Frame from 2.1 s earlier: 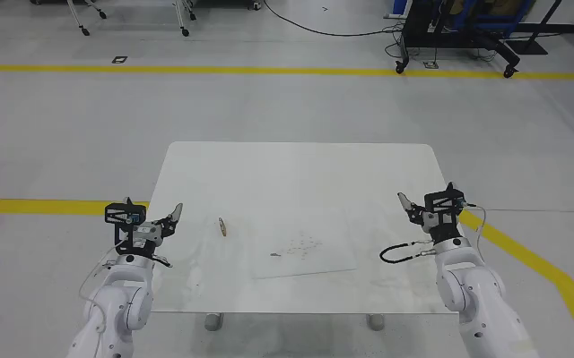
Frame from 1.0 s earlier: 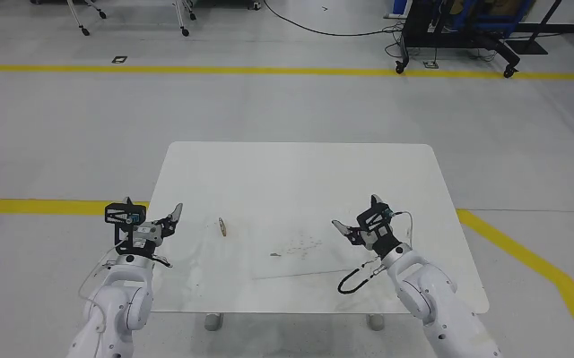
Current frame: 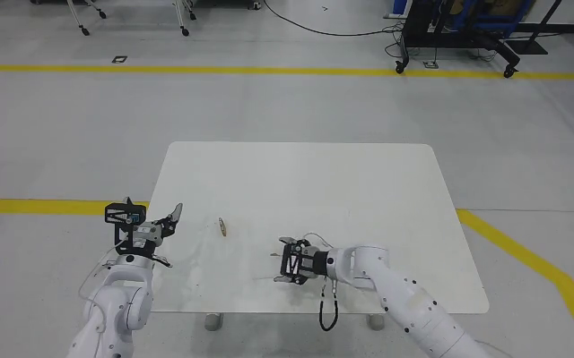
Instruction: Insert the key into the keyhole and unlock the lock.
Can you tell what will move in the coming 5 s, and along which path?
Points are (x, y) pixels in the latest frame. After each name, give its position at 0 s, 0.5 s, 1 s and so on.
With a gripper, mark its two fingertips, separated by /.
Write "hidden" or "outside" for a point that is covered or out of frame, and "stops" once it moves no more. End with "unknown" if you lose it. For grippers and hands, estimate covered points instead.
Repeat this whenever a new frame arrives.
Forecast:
small metal key: (275, 255) hidden hidden hidden hidden hidden hidden (274, 248) (285, 243) (292, 225) (300, 217)
white paper sheet: (301, 243) (301, 243) (301, 243) (301, 243) (301, 243) (300, 241) (299, 240) (301, 240) (310, 237) (313, 227) (313, 226)
robot's left gripper: (129, 200)/(186, 206) (129, 200)/(186, 206) (129, 200)/(186, 206) (129, 200)/(186, 206) (129, 200)/(186, 206) (129, 200)/(186, 206) (129, 198)/(187, 205) (214, 174)/(255, 206) (246, 188)/(278, 223) (245, 192)/(276, 226) (219, 166)/(261, 190)
robot's right gripper: (276, 285)/(284, 238) (269, 266)/(272, 246) (265, 246)/(265, 246) (270, 268)/(273, 236) (271, 261)/(272, 250) (267, 247)/(267, 247) (265, 245)/(265, 245) (272, 243)/(272, 243) (280, 241)/(280, 240) (286, 222)/(286, 221) (300, 216)/(300, 216)

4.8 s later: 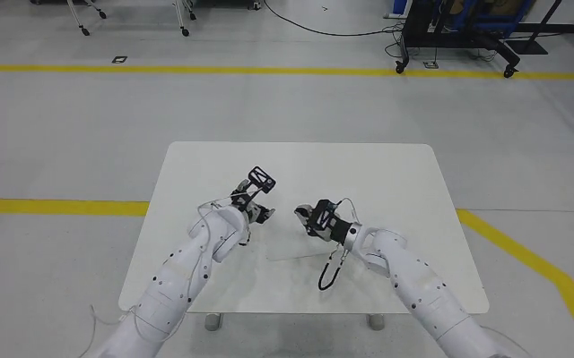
small metal key: (298, 215) (303, 219) (300, 207) (297, 207) (291, 205) (287, 200) (285, 198) (283, 198) (280, 198) (277, 195) (274, 192)
robot's left gripper: (242, 184)/(277, 214) (206, 159)/(250, 183) (220, 163)/(254, 169) (229, 166)/(260, 173) (271, 191)/(258, 177) (283, 200)/(282, 196) (285, 203)/(286, 201) (283, 199)/(283, 198) (278, 192)/(279, 189) (275, 198)/(277, 193) (282, 199)/(282, 199)
robot's right gripper: (294, 212)/(294, 212) (301, 217)/(301, 217) (301, 198)/(301, 198) (308, 193)/(308, 193) (293, 197)/(293, 197) (288, 194)/(289, 194) (290, 191)/(290, 191) (287, 194)/(287, 194) (283, 199)/(284, 199) stops

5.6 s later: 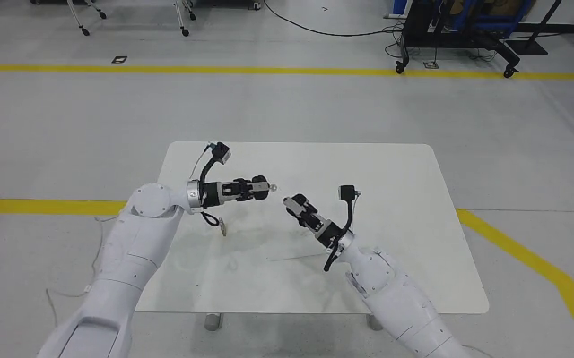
small metal key: (271, 188) (273, 203) (276, 219) (283, 217) (292, 211) (300, 207) stops
robot's left gripper: (270, 184)/(270, 184) (273, 212)/(273, 212) (278, 220)/(278, 220) (275, 218)/(277, 216) (261, 206)/(266, 194) (201, 206)/(242, 217) (194, 234)/(237, 235) (211, 226)/(230, 224) (217, 227)/(226, 227) (222, 225)/(223, 225) (216, 225)/(235, 228)
robot's right gripper: (286, 200)/(292, 200) (282, 223)/(285, 222) (276, 223)/(276, 223) (279, 220)/(279, 220) (301, 208)/(301, 208) stops

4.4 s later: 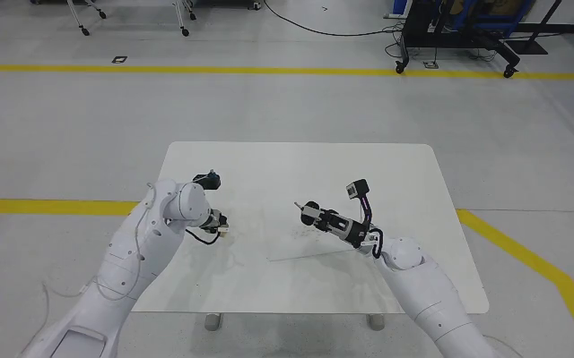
small metal key: (300, 207) (300, 207) (300, 207) (300, 207) (300, 207) (300, 207) (282, 185) (267, 189) (271, 184) (274, 183) (274, 188)
brass padlock: (222, 229) (225, 232) (226, 231) (224, 234) (230, 229) (245, 207) (258, 210) (261, 210) (264, 208) (261, 202) (258, 196)
robot's left gripper: (222, 225)/(223, 225) (218, 226)/(233, 228) (224, 224)/(229, 224) (224, 230)/(225, 231) (226, 230)/(227, 230) (249, 199)/(249, 199) (259, 210)/(259, 209) (258, 207)/(258, 207) (263, 202)/(263, 202) (266, 201)/(266, 201) (267, 195)/(267, 195)
robot's right gripper: (301, 208)/(301, 208) (301, 208)/(301, 208) (301, 208)/(301, 208) (301, 208)/(301, 208) (301, 208)/(301, 208) (301, 208)/(301, 208) (286, 184)/(286, 184) (268, 187)/(268, 188) (271, 192)/(271, 192) (265, 190)/(265, 190) (276, 189)/(276, 189)

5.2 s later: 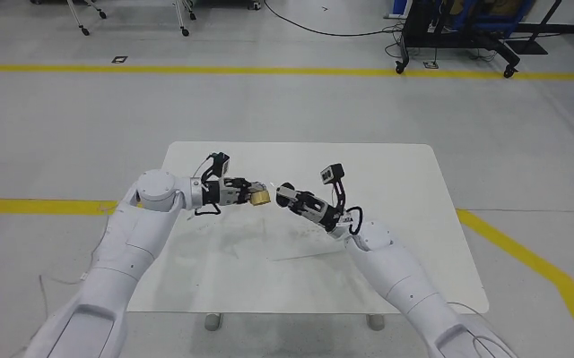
small metal key: (275, 188) (292, 194) (288, 195) (283, 196) (279, 197) (274, 199) (274, 199) (277, 197) (275, 194) stops
brass padlock: (259, 194) (274, 176) (274, 178) (273, 180) (272, 183) stops
robot's left gripper: (266, 188)/(267, 188) (280, 169)/(280, 169) (278, 170)/(278, 169) (276, 169)/(276, 169) (276, 174)/(276, 174) (273, 174)/(273, 174) (275, 176)/(275, 176) (279, 180)/(279, 179) (277, 178)/(277, 178) (277, 177)/(277, 177) (281, 181)/(281, 181)
robot's right gripper: (278, 189)/(277, 189) (294, 197)/(294, 197) (284, 199)/(284, 200) (273, 208)/(273, 208) (278, 198)/(278, 198) (275, 200)/(276, 200) (274, 200)/(274, 201) (278, 199)/(278, 199) (279, 191)/(288, 197) (271, 193)/(297, 208) (269, 195)/(273, 202)

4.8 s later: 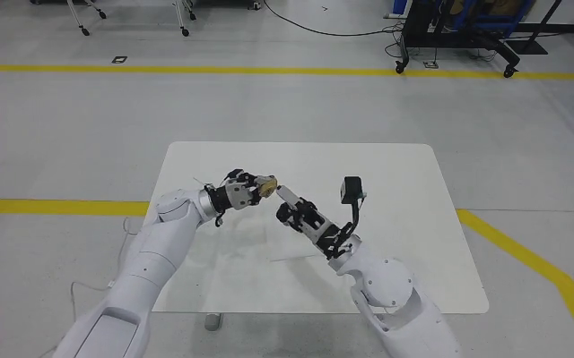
small metal key: (272, 192) (273, 192) (270, 188) (272, 190) (274, 192) (282, 190) (290, 188) (298, 192) (303, 217) (312, 226) (316, 222)
brass padlock: (267, 185) (269, 184) (267, 180) (269, 182) (271, 183) (275, 184) (278, 184) (284, 189) (296, 211) (308, 216) (313, 212)
robot's left gripper: (276, 178)/(276, 177) (279, 179)/(279, 179) (276, 171)/(276, 171) (279, 176)/(279, 176) (281, 177)/(280, 177) (281, 178)/(281, 177) (281, 177)/(281, 176) (282, 181)/(282, 181) (300, 210)/(300, 210) (297, 220)/(318, 213) (271, 181)/(298, 175)
robot's right gripper: (280, 187)/(283, 207) (265, 192)/(266, 192) (279, 192)/(278, 201) (275, 189)/(272, 202) (275, 192)/(275, 192) (289, 184)/(289, 184) (291, 185)/(290, 186) (339, 160)/(315, 192) (372, 155)/(348, 189) (372, 155)/(348, 189) (361, 160)/(343, 191)

